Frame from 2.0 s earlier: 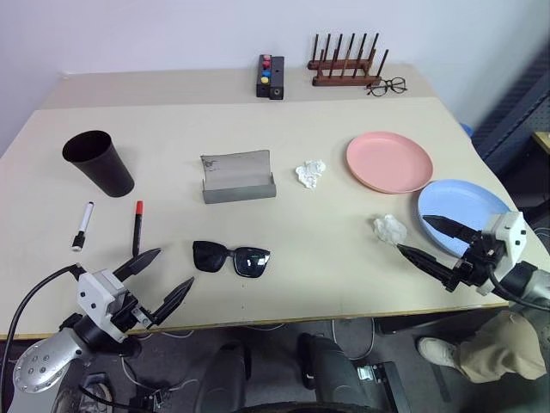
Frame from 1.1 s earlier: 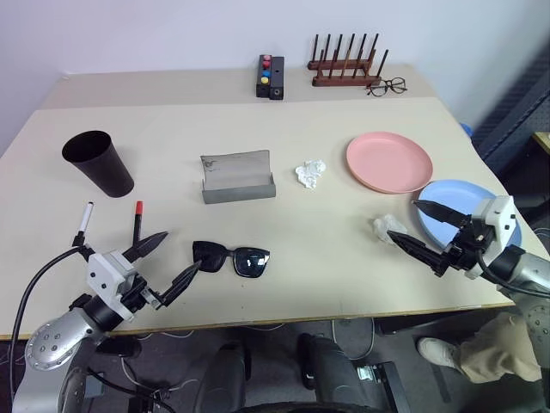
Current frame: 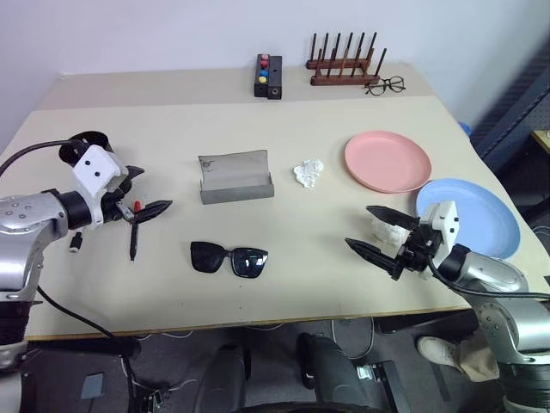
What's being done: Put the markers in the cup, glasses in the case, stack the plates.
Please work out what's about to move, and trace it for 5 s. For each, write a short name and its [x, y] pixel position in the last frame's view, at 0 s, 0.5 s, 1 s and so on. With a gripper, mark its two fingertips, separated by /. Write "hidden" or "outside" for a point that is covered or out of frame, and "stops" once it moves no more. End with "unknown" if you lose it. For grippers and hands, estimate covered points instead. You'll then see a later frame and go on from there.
black marker with red cap: [137, 230] [137, 230] [137, 230] [137, 230] [135, 231] [125, 230] [168, 142] [69, 70] [24, 71] [15, 80] [32, 90]
left gripper: [144, 170]/[173, 201] [108, 207]/[156, 209] [112, 219]/[156, 216] [116, 226]/[154, 223] [132, 229]/[139, 228] [123, 230]/[130, 230] [164, 152]/[171, 152] [65, 75]/[75, 76] [16, 61]/[24, 63] [8, 63]/[12, 66] [27, 84]/[33, 85]
right gripper: [366, 207]/[345, 239] [346, 198]/[332, 234] [322, 204]/[321, 246] [311, 192]/[309, 234] [313, 192]/[311, 234] [310, 190]/[308, 232] [302, 170]/[296, 211] [298, 147]/[285, 183] [295, 139]/[283, 173] stops

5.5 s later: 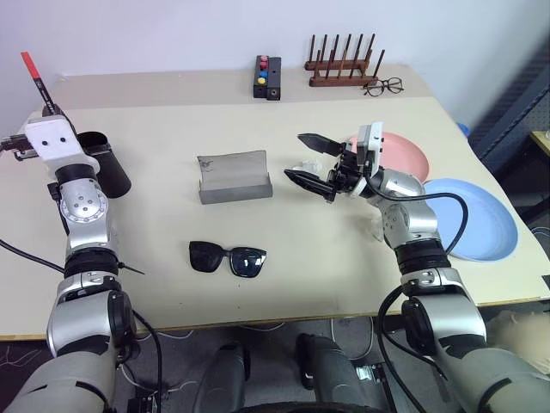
black marker with red cap: [48, 100] [54, 101] hidden [92, 160] [92, 160] [91, 160] [89, 161] [89, 161] [89, 161] [86, 163] [84, 164]
white marker with black cap: hidden hidden hidden [75, 231] [75, 231] [74, 232] [72, 233] [72, 233] [72, 233] [70, 237] [79, 252]
gray glasses case: [235, 178] [235, 178] [235, 178] [229, 178] [229, 178] [229, 178] [229, 178] [229, 178] [229, 178] [224, 179] [223, 180]
blue plate: [467, 219] [467, 219] [467, 219] [460, 216] [460, 216] [460, 216] [460, 216] [460, 216] [460, 216] [456, 214] [455, 213]
pink plate: [386, 162] [386, 162] [386, 162] [379, 159] [379, 159] [379, 159] [379, 159] [379, 159] [379, 159] [375, 158] [374, 157]
left gripper: [46, 105]/[54, 104] [52, 106]/[61, 104] [31, 114]/[88, 105] [0, 118]/[27, 99] [10, 185]/[40, 176] [35, 232]/[81, 230] [54, 220]/[97, 219] [55, 221]/[93, 221] [57, 223]/[94, 223] [62, 228]/[79, 228] [77, 246]/[85, 246]
right gripper: [297, 136]/[284, 170] [298, 135]/[284, 169] [298, 135]/[284, 169] [299, 135]/[285, 169] [300, 133]/[286, 167] [303, 131]/[288, 165] [306, 141]/[292, 176] [305, 179]/[300, 216] [302, 191]/[302, 231] stops

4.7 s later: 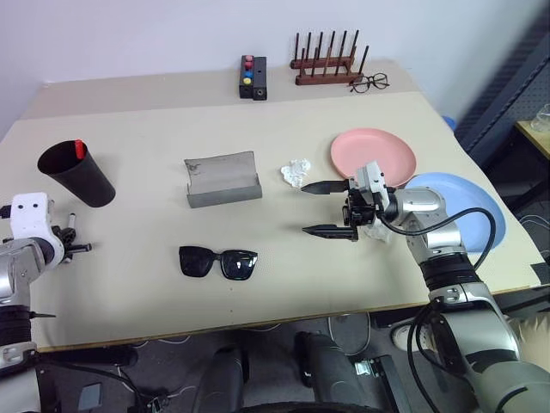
black marker with red cap: [84, 164] [89, 162] [95, 158] [93, 160] [93, 160] [93, 160] [93, 160] [93, 160] hidden hidden hidden
white marker with black cap: [70, 238] [104, 235] [114, 172] [44, 109] hidden hidden [22, 112] [32, 114] hidden hidden hidden
left gripper: [64, 231]/[73, 231] [102, 229]/[110, 230] [112, 167]/[120, 168] [34, 106]/[42, 105] [17, 110]/[21, 111] [0, 114]/[0, 116] [7, 106]/[13, 105] [24, 108]/[32, 105] [25, 114]/[60, 110] [64, 128]/[107, 129] [137, 147]/[165, 160]
right gripper: [301, 189]/[302, 229] [301, 186]/[301, 226] [298, 182]/[297, 222] [292, 171]/[288, 211] [290, 150]/[283, 189] [288, 129]/[277, 168] [289, 130]/[277, 167] [290, 129]/[277, 166] [291, 129]/[278, 166] [301, 141]/[288, 179] [317, 162]/[306, 200]

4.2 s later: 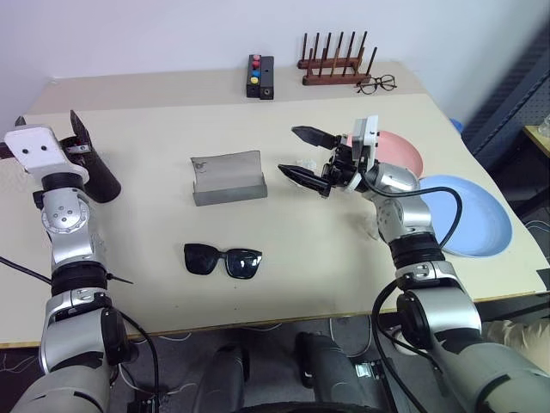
gray glasses case: [229, 178] [229, 178] [229, 178] [229, 178] [228, 171] [231, 176] [235, 201] [228, 203] [221, 204] [216, 205] [216, 205]
left gripper: [21, 116]/[72, 110] [93, 136]/[130, 141] [165, 155]/[188, 172] [222, 179]/[232, 205] [217, 187]/[222, 197] [218, 189]/[224, 198] [217, 216]/[223, 225] [213, 213]/[217, 231] [210, 209]/[212, 236] [206, 201]/[206, 235] [216, 214]/[213, 250]
right gripper: [291, 128]/[278, 166] [307, 149]/[295, 187] [323, 171]/[313, 208] [337, 188]/[327, 226] [339, 183]/[326, 222] [339, 181]/[325, 219] stops

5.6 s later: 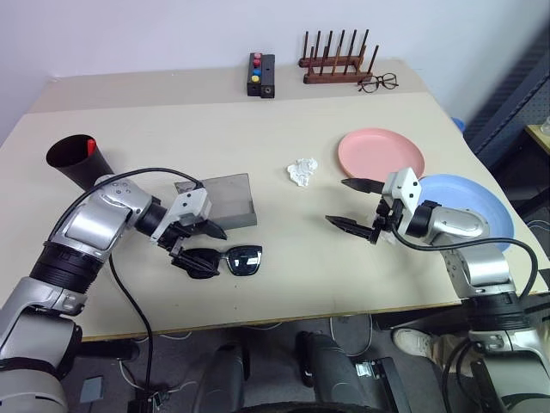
black sunglasses: [223, 262] [223, 262] [222, 262] [221, 260] [222, 246] [230, 182] [213, 192] [215, 206] [217, 217] stops
left gripper: [227, 238]/[219, 274] [232, 237]/[228, 271] [231, 245]/[227, 275] [225, 253]/[223, 265] [226, 244]/[224, 250] [234, 182]/[235, 188] [216, 188]/[217, 193] [217, 204]/[219, 209] [219, 210]/[219, 219] [211, 182]/[211, 188] [202, 155]/[204, 157]
right gripper: [340, 182]/[325, 216] [341, 184]/[325, 219] [342, 183]/[326, 219] [342, 183]/[326, 219] [342, 183]/[326, 219] [339, 181]/[322, 215] [337, 180]/[321, 214] [338, 181]/[321, 216] [338, 183]/[321, 218] [335, 186]/[320, 222] [333, 189]/[319, 225]

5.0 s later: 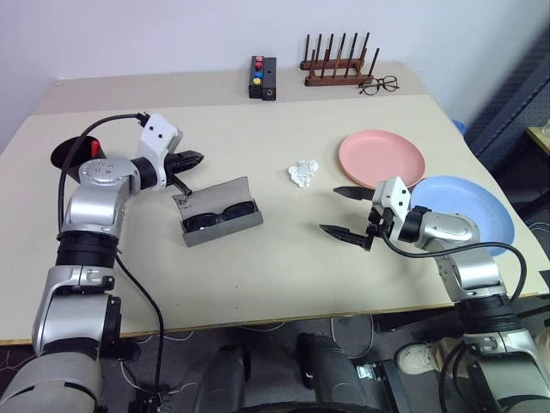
gray glasses case: [218, 212] [220, 220] [223, 230] [227, 238] stops
blue plate: [462, 216] [463, 217] [465, 218] [467, 219] [467, 219] [467, 219] [467, 219] [464, 213] [465, 196] [466, 171] [416, 148]
left gripper: [202, 155]/[204, 157] [208, 182]/[209, 185] [214, 203]/[217, 206] [222, 206]/[223, 210] [240, 187]/[255, 217] [270, 194]/[281, 233] [279, 206]/[286, 248] [280, 208]/[283, 251] [280, 206]/[284, 248] [280, 203]/[285, 244] [277, 191]/[289, 230]
right gripper: [333, 189]/[319, 225] [347, 199]/[333, 235] [356, 201]/[341, 237] [370, 197]/[352, 231] [414, 192]/[389, 220] [442, 208]/[415, 232] [444, 221]/[417, 243] [435, 224]/[424, 233] [433, 208]/[426, 214] [432, 182]/[425, 188] [389, 161]/[382, 167]

